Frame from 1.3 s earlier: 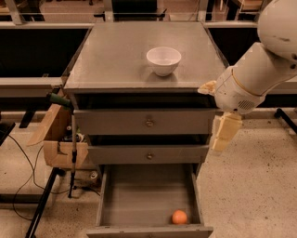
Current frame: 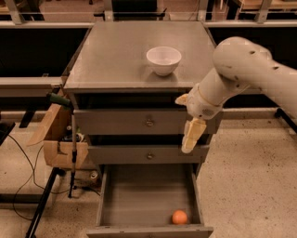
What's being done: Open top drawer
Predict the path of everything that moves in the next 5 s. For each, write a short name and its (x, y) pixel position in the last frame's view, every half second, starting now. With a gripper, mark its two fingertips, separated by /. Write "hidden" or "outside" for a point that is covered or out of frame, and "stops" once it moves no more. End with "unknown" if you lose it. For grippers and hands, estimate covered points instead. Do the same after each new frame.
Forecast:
grey drawer with round knob: (148, 112) (148, 112) (148, 112) (148, 112) (148, 112) (148, 112) (148, 114) (148, 116) (148, 118) (149, 120) (149, 122)
robot gripper with yellow fingers: (176, 101)/(185, 151) (174, 101)/(180, 147) (172, 100)/(174, 143) (171, 100)/(170, 140) (172, 100)/(169, 140) (171, 105)/(168, 138) (171, 110)/(170, 137) (171, 115)/(171, 136) (172, 119)/(173, 138) (172, 124)/(173, 138) (173, 128)/(174, 138)

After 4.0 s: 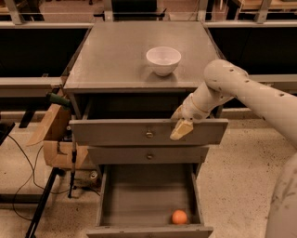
grey drawer with round knob: (148, 118) (149, 120) (149, 122) (149, 124) (149, 124) (149, 124) (149, 124) (149, 124) (149, 126) (149, 132) (149, 140)
robot gripper with yellow fingers: (172, 119)/(173, 138) (172, 124)/(173, 138) (173, 128)/(174, 138) (174, 129)/(175, 141) (175, 121)/(178, 150) (176, 115)/(181, 157) (176, 119)/(181, 162) (176, 126)/(184, 168) (177, 132)/(185, 170) (178, 141)/(183, 170) (178, 156)/(182, 169)

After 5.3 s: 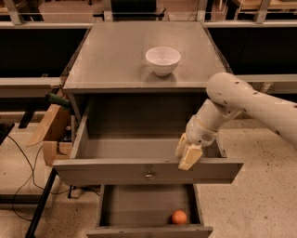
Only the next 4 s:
grey drawer with round knob: (149, 140) (149, 140) (149, 140) (149, 140) (149, 141) (149, 147) (149, 150) stops
robot gripper with yellow fingers: (177, 155)/(181, 168) (172, 136)/(187, 182) (174, 140)/(189, 188) (176, 150)/(187, 192) (178, 157)/(184, 188) (180, 167)/(184, 186) (180, 172)/(184, 186) (181, 166)/(187, 190) (182, 150)/(195, 203)

